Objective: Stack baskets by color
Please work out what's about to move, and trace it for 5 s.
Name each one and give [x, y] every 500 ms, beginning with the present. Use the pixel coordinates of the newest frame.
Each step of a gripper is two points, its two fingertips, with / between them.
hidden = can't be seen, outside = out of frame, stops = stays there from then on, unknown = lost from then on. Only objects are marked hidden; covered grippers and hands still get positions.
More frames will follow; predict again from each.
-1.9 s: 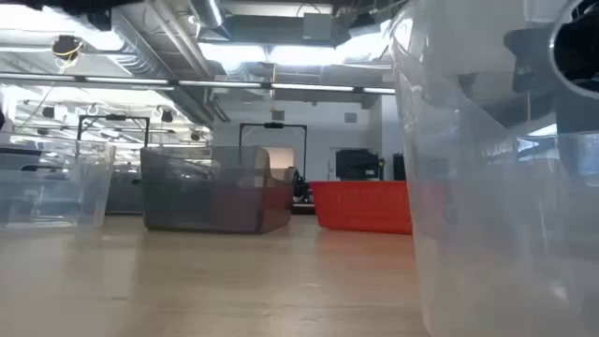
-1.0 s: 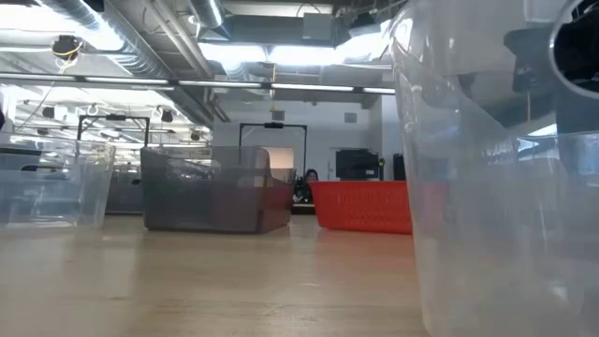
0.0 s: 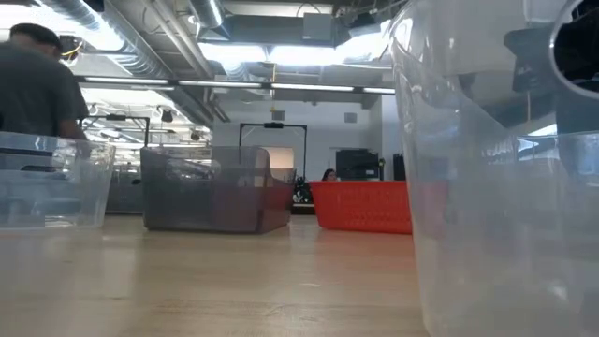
robot's left gripper: outside outside outside [142, 39]/[142, 39] [150, 32]/[150, 32] [144, 39]/[144, 36] [128, 48]/[133, 35] [188, 19]/outside outside [347, 39]/outside [376, 44]/[387, 3]
robot's right gripper: [490, 47]/[490, 48] [490, 47]/[489, 47] [481, 40]/[480, 40] [478, 43]/[478, 43] [478, 43]/[478, 43] [478, 43]/[478, 43] [480, 41]/[479, 41] [498, 1]/[497, 2] outside outside outside

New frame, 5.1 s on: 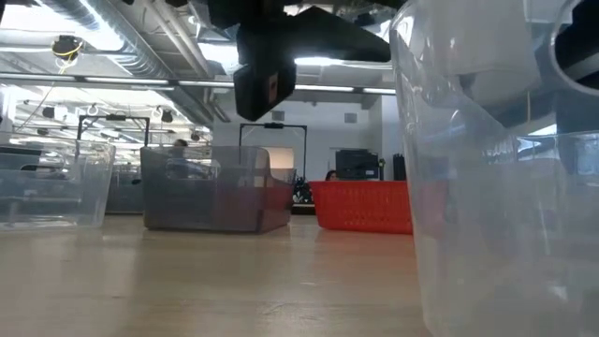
robot's left gripper: [378, 37]/outside outside outside outside outside outside outside outside outside outside outside

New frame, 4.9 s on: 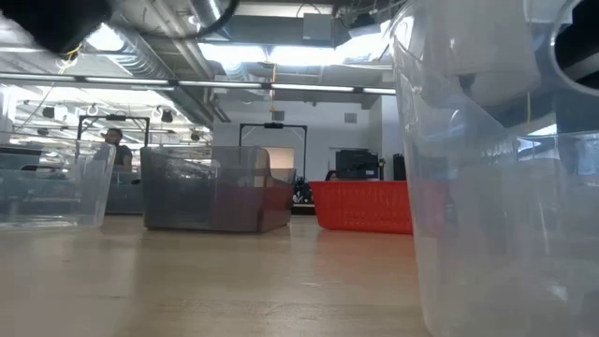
smoky gray plastic bin: [217, 189] [217, 189] [217, 189] [217, 189] [215, 189] [204, 189] [197, 189] stops
smoky gray plastic bin: hidden [66, 39] [175, 39] [218, 63] [214, 106] [202, 134] [197, 163] [197, 168] stops
robot's left gripper: outside outside outside [222, 27]/[222, 27] [227, 75]/[227, 75] [213, 100]/[213, 100] [217, 104]/[215, 100] [225, 56]/[226, 52] [210, 24]/[212, 20] outside outside

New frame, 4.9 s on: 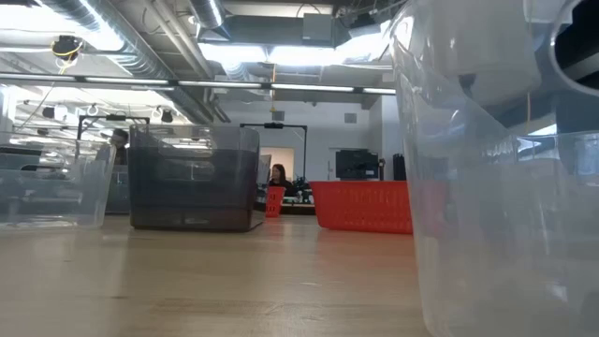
clear plastic bin with handles: [49, 182] [49, 182] [49, 182] [49, 182] [51, 182] [57, 166] [70, 123] [126, 68] [191, 42] [188, 30] [185, 18]
robot's left gripper: outside [54, 67]/[58, 65] [59, 124]/[63, 125] [62, 142]/[65, 144] [64, 173]/[66, 176] [65, 190]/[65, 190] [51, 48]/[51, 48] outside outside outside outside
robot's right gripper: outside outside outside outside outside outside outside outside outside outside [518, 64]/[515, 66]

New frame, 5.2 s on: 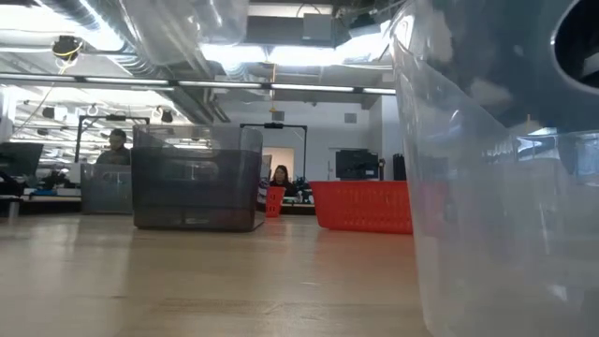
clear plastic bin with handles: [184, 13] [192, 13] [200, 13] [208, 13] [344, 24] [402, 46] [371, 61] [316, 67] [265, 57] [219, 35] [258, 43]
clear plastic bin with handles: [513, 168] [496, 168] [480, 168] [463, 168] [463, 168] [455, 168] [414, 171] [344, 178] [286, 174] [285, 174] [275, 174]
robot's right gripper: [522, 133]/[520, 134] [424, 200]/[423, 200] [357, 128]/[356, 128] outside outside outside outside outside outside outside outside

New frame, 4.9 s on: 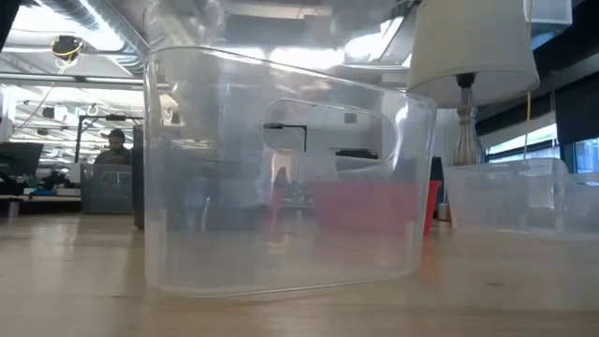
clear plastic bin with handles: [262, 33] [240, 82] [243, 97] [247, 112] [249, 118] stops
clear plastic bin with handles: [285, 174] [236, 174] [239, 175] [243, 175] stops
frosted clear plastic bin: [526, 198] [526, 198] [526, 198] [526, 198] [526, 198] [526, 198] [526, 198] [518, 192] [506, 181] [479, 135] [442, 56]
robot's left gripper: outside [305, 7]/[305, 7] [307, 22]/[314, 10] outside outside outside outside outside outside outside outside
robot's right gripper: outside outside outside outside outside [464, 33]/[467, 45] [470, 121]/[478, 126] [471, 168]/[479, 174] [470, 199]/[470, 199] [475, 130]/[475, 130] outside

